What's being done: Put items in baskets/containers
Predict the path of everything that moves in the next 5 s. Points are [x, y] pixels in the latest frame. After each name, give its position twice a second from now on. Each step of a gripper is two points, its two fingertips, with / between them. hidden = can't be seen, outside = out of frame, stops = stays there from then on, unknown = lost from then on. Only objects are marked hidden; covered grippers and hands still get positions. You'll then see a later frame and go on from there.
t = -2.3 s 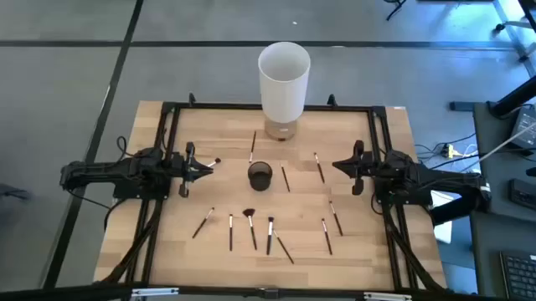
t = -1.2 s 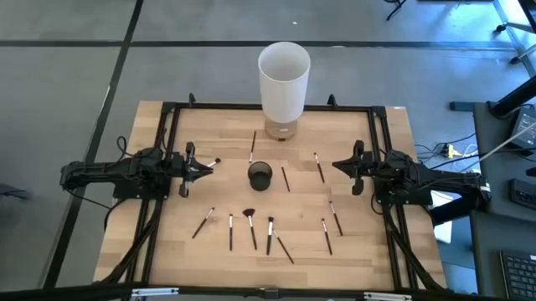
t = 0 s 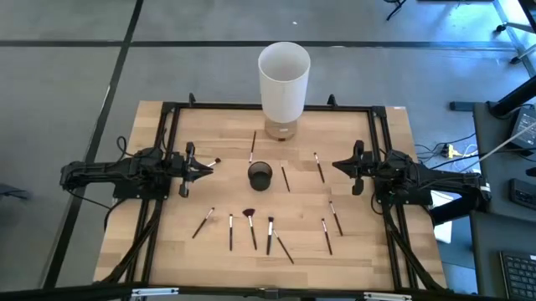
small black makeup brush: [319, 167] [319, 167] [319, 167] [319, 167] [319, 167] [319, 167] [319, 167] [319, 167] [322, 168] [319, 164] [305, 153]
robot's left gripper: [214, 171]/[213, 172] [214, 171]/[213, 172] [214, 171]/[213, 172] [214, 171]/[213, 172] [214, 171]/[213, 172] [214, 164]/[214, 165] [213, 158]/[214, 160] [214, 167]/[214, 168] [213, 161]/[213, 163] [191, 127]/[192, 129] [211, 129]/[211, 131]
robot's right gripper: [333, 164]/[333, 164] [333, 164]/[333, 164] [333, 164]/[333, 164] [333, 164]/[333, 163] [332, 155]/[333, 154] [328, 152]/[328, 152] [317, 154]/[320, 152] [316, 160]/[320, 158] [321, 167]/[323, 166] [312, 159]/[312, 158] [293, 157]/[294, 157]

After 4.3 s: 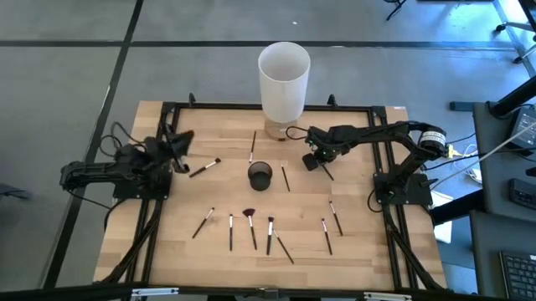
small black makeup brush: [324, 168] [311, 157] [297, 147] [289, 140] stops
small black makeup brush: [336, 218] [336, 218] [336, 218] [336, 218] [336, 218] [336, 218] [336, 218] [337, 217] [338, 216] [332, 211] [294, 188]
thin black liner brush: [285, 176] [285, 176] [285, 176] [282, 177] [277, 178] [273, 180] stops
robot's left gripper: [194, 131]/[194, 133] [205, 127]/[206, 129] [226, 133]/[227, 134] [249, 126]/[251, 129] [261, 134]/[262, 137] [257, 136]/[258, 139] [247, 139]/[248, 142] [246, 138]/[247, 141] [244, 136]/[245, 138] [242, 136]/[243, 138] [239, 130]/[240, 133]
robot's right gripper: [320, 166]/[321, 165] [298, 152]/[298, 152] [300, 155]/[301, 154] [304, 161]/[307, 159] [305, 173]/[307, 170] [327, 182]/[330, 180] [330, 205]/[335, 202] [329, 210]/[335, 207] [338, 208]/[339, 208] [323, 199]/[324, 199] [273, 162]/[273, 161]

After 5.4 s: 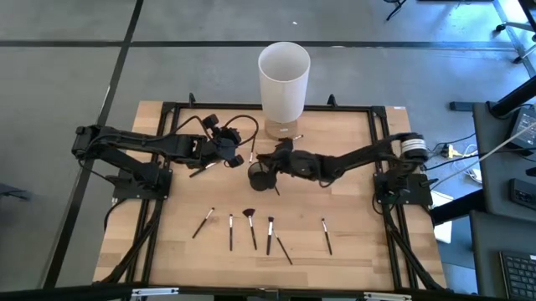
small black makeup brush: [289, 140] [289, 140] [289, 140] [289, 140] [289, 140] [289, 140] [288, 141] [295, 148] [300, 157] [291, 165] [277, 174]
robot's left gripper: [237, 129]/[238, 131] [235, 129]/[236, 132] [232, 130]/[234, 132] [229, 127]/[231, 129] [230, 129]/[232, 131] [230, 129]/[231, 130] [231, 129]/[231, 130] [232, 133]/[233, 134] [232, 132]/[233, 133] [239, 129]/[239, 131] [261, 168]/[260, 172]
robot's right gripper: [257, 157]/[257, 156] [256, 160]/[259, 154] [261, 160]/[265, 153] [291, 151]/[295, 145] [301, 148]/[301, 140] [301, 138]/[301, 131] [302, 140]/[302, 135] [310, 147]/[310, 147] [322, 170]/[322, 170] [301, 175]/[301, 175] [289, 187]/[289, 187]

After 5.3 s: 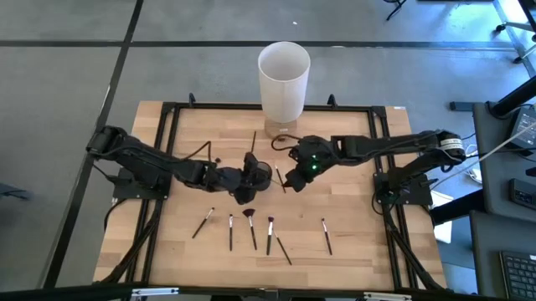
small black makeup brush: [270, 178] [274, 172] [274, 172] [267, 176] [262, 172] [262, 173] stops
robot's left gripper: [269, 173]/[267, 180] [268, 164]/[266, 172] [247, 135]/[248, 141] [228, 124]/[233, 132] [225, 125]/[230, 133] [225, 124]/[230, 132] [233, 132]/[237, 139] [239, 129]/[242, 134] [252, 131]/[252, 135] [254, 147]/[252, 150] [253, 143]/[251, 146]
robot's right gripper: [284, 184]/[284, 184] [291, 178]/[291, 178] [287, 184]/[287, 184] [279, 181]/[279, 181] [279, 180]/[279, 180] [278, 175]/[279, 174] [277, 172]/[280, 168] [310, 161]/[313, 158] [309, 169]/[312, 165] [310, 176]/[311, 171] [305, 176]/[306, 171]

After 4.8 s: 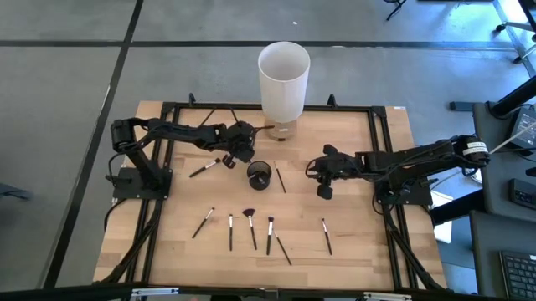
slim black makeup brush: [253, 146] [253, 146] [253, 146] hidden [255, 154] [256, 156] [253, 154] [249, 148] [254, 154] [260, 160] [265, 167]
robot's left gripper: [252, 147]/[250, 150] [252, 143]/[250, 147] [255, 145]/[252, 149] [254, 147]/[248, 150] [252, 150]/[248, 152] [250, 154]/[248, 154] [242, 159]/[241, 160] [240, 161]/[239, 162] [240, 150]/[240, 151] [255, 148]/[255, 149] [264, 166]/[264, 168]

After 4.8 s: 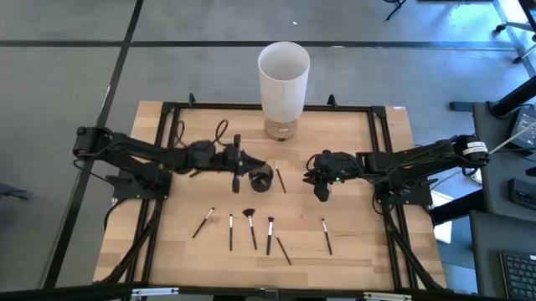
thin black liner brush: [280, 177] [280, 177] [280, 177] [280, 177] [280, 177] hidden hidden hidden hidden hidden [305, 181]
slim black makeup brush: [265, 166] [265, 168] [255, 170] stops
robot's left gripper: [264, 163]/[265, 164] [266, 164]/[266, 166] [263, 158]/[265, 164] [246, 146]/[251, 153] [235, 151]/[239, 157] [231, 152]/[236, 158] stops
robot's right gripper: [303, 181]/[304, 176] [301, 177]/[303, 173] [299, 175]/[301, 172] [290, 174]/[292, 170] [278, 178]/[281, 175] [278, 177]/[281, 174] [301, 181]/[302, 180] [320, 190]/[321, 189] [305, 186]/[309, 180] [293, 172]/[297, 166] [297, 178]/[297, 178]

